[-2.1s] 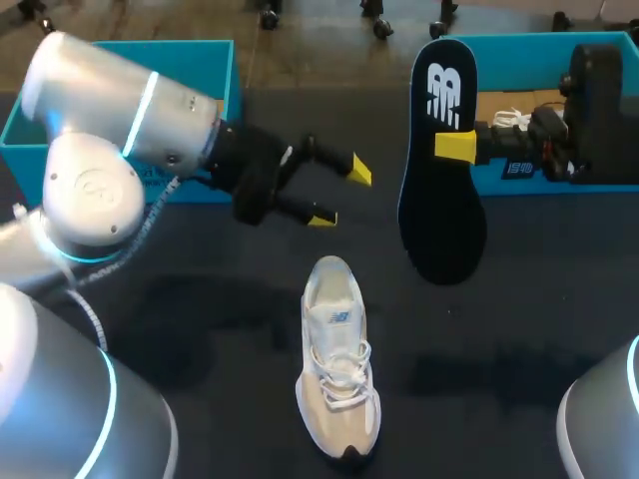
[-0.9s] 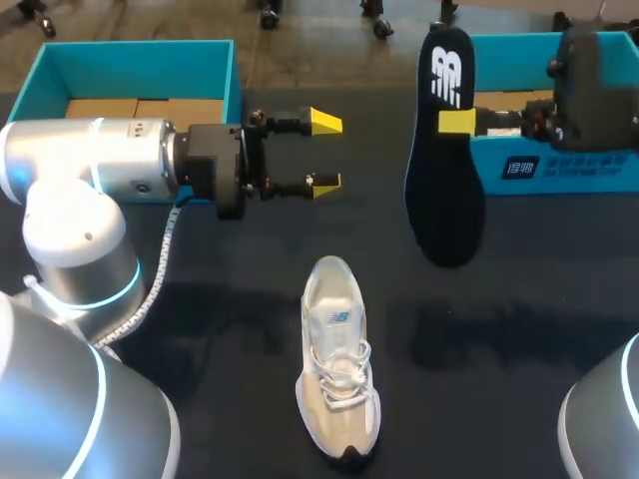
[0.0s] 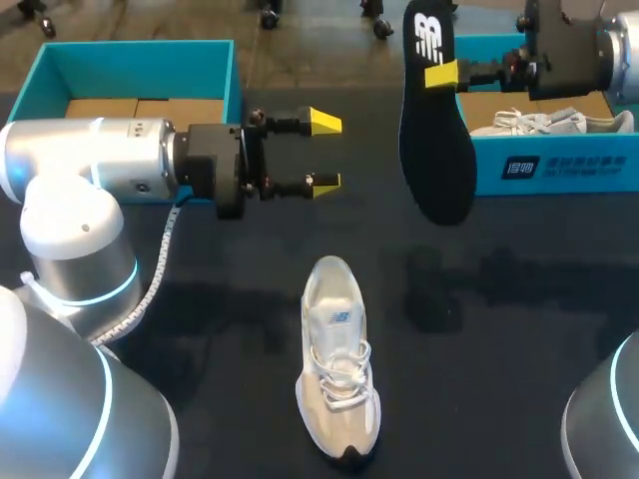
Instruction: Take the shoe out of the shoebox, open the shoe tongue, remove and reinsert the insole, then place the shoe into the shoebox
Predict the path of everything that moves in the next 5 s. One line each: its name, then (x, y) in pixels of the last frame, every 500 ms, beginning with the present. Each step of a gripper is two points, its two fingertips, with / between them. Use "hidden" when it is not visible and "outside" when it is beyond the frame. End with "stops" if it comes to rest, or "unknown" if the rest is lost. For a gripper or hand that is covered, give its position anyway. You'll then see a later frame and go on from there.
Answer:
black and blue insole: (436, 116) (421, 126) (405, 130) (393, 135) (389, 138) (389, 140) (388, 140) (389, 140) (385, 141) (365, 146) (345, 152)
robot's left gripper: (341, 129)/(340, 178) (341, 129)/(339, 179) (342, 123)/(344, 173) (353, 119)/(354, 169) (367, 120)/(366, 167) (384, 128)/(383, 154) (382, 132)/(381, 147) (383, 136)/(383, 139) (378, 142)/(378, 145) (353, 152)/(353, 157) (340, 155)/(340, 159)
robot's right gripper: (425, 81)/(425, 81) (403, 88)/(403, 89) (390, 84)/(391, 85) (374, 89)/(375, 90) (370, 102)/(371, 104) (370, 102)/(370, 103) (370, 102)/(371, 103) (370, 102)/(371, 103) (375, 87)/(380, 114) (402, 86)/(407, 134) (404, 85)/(410, 134)

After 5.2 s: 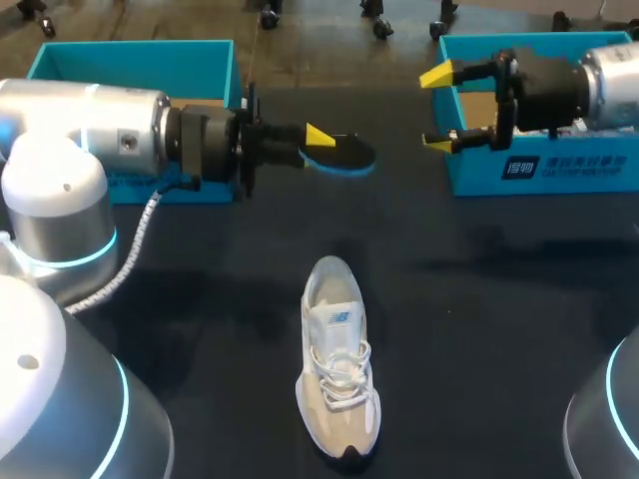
black and blue insole: (337, 154) (337, 142) (337, 131) (339, 137) (341, 143) (344, 155) (347, 168) stops
robot's left gripper: (335, 146)/(334, 150) (333, 134)/(333, 139) (333, 130)/(332, 134) (335, 130)/(334, 132) (338, 127)/(338, 126) (343, 147)/(343, 144) (343, 149)/(343, 146) (340, 145)/(340, 142) stops
robot's right gripper: (420, 87)/(423, 137) (437, 97)/(436, 148) (437, 98)/(436, 148) (437, 97)/(436, 147) (437, 97)/(436, 147) (437, 97)/(436, 147) (434, 99)/(444, 144) (421, 78)/(446, 120) (400, 82)/(443, 115) (346, 88)/(402, 113) (320, 105)/(384, 113)

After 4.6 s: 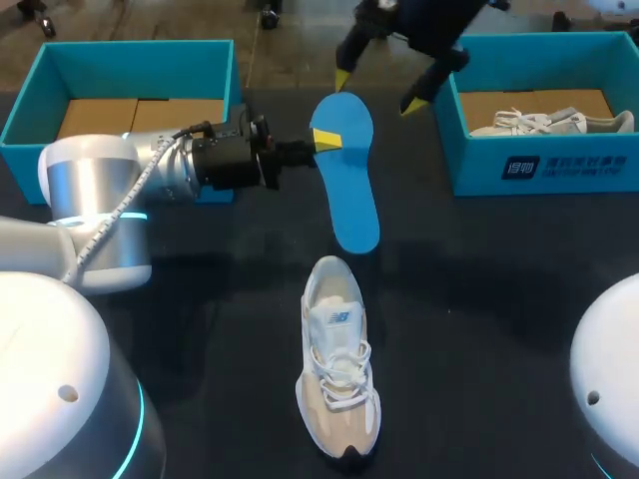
black and blue insole: (345, 170) (345, 170) (345, 170) (345, 170) (345, 170) (345, 170) (343, 164) (327, 142) (306, 127) (307, 120) (307, 130)
robot's left gripper: (341, 144)/(340, 142) (341, 144)/(340, 142) (341, 144)/(340, 142) (341, 144)/(340, 142) (341, 144)/(340, 142) (341, 144)/(340, 142) (340, 142)/(340, 140) (324, 122)/(324, 120) (302, 121)/(301, 121) (303, 126)/(302, 129) (300, 134)/(299, 138)
robot's right gripper: (339, 90)/(397, 110) (316, 109)/(382, 114) (304, 108)/(371, 108) (333, 116)/(397, 124) (369, 117)/(422, 138) (381, 112)/(412, 147) (395, 115)/(406, 156) (401, 121)/(403, 164) stops

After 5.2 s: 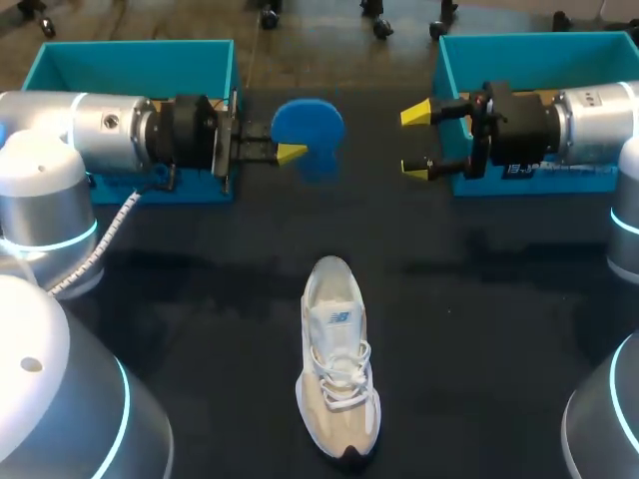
black and blue insole: (310, 135) (310, 149) (318, 157) (327, 149) (337, 150) (347, 151) (353, 151) (355, 152) (357, 153) (360, 157) (362, 161)
robot's left gripper: (307, 143)/(307, 147) (309, 148)/(309, 152) (315, 154)/(315, 157) (326, 149)/(326, 151) (334, 151)/(334, 154) (342, 152)/(342, 154) (353, 152)/(352, 154) (354, 153)/(353, 155) (354, 154)/(353, 156) (343, 149)/(338, 169) (328, 139)/(314, 187)
robot's right gripper: (402, 123)/(402, 165) (402, 122)/(402, 165) (402, 123)/(402, 165) (398, 129)/(399, 170) (382, 151)/(383, 187) (359, 158)/(361, 189) (354, 169)/(355, 185) (357, 169)/(358, 183) (358, 174)/(358, 178) (361, 177)/(361, 178) (364, 179)/(364, 180)

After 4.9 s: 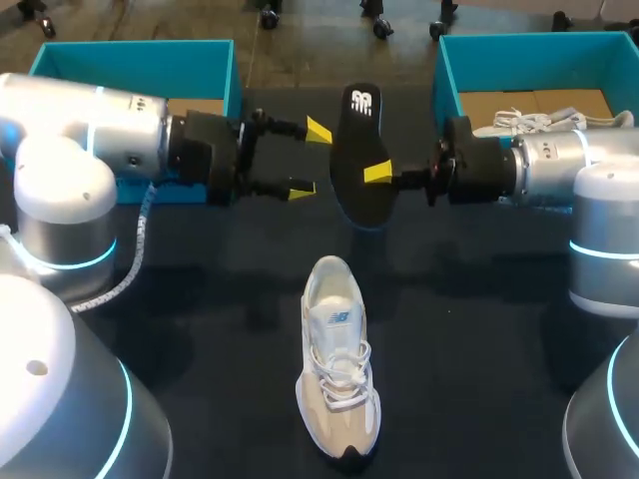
black and blue insole: (362, 161) (363, 153) (365, 152) (363, 161) (357, 174) (342, 191) (334, 201) (329, 209) (330, 215) (330, 219) (330, 221)
robot's left gripper: (329, 140)/(315, 186) (309, 149)/(294, 206) (303, 150)/(289, 210) (295, 191)/(286, 245) (291, 210)/(279, 262) (290, 228)/(274, 276) (286, 251)/(272, 299) (290, 265)/(281, 312) (293, 281)/(288, 326) stops
robot's right gripper: (364, 178)/(364, 180) (365, 171)/(365, 172) (366, 176)/(366, 177) (364, 196)/(364, 197) (357, 206)/(357, 207) (345, 219)/(345, 220) (335, 234)/(335, 234) (329, 241)/(329, 241) (330, 252)/(330, 252) stops

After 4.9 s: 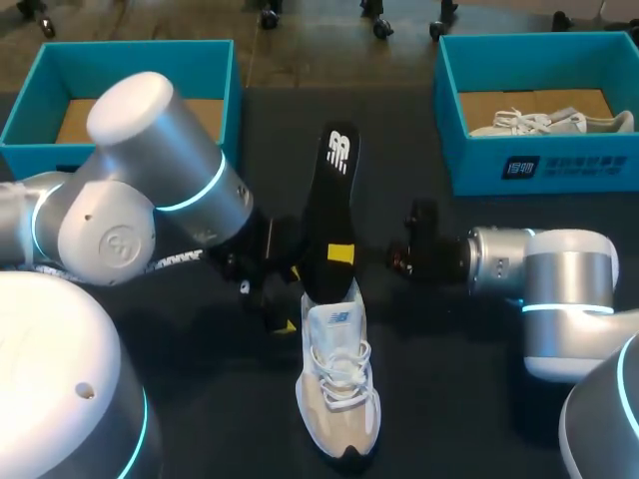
black and blue insole: (329, 221) (330, 227) (331, 232) (332, 237) (334, 242) (334, 248) (333, 260) (332, 265) stops
robot's right gripper: (328, 253)/(328, 252) (329, 259)/(329, 259) (325, 262)/(325, 261) (331, 262)/(332, 262) (333, 272)/(333, 272) (333, 278)/(333, 277) (331, 295)/(331, 294) (331, 302)/(331, 301) (333, 304)/(333, 304) stops

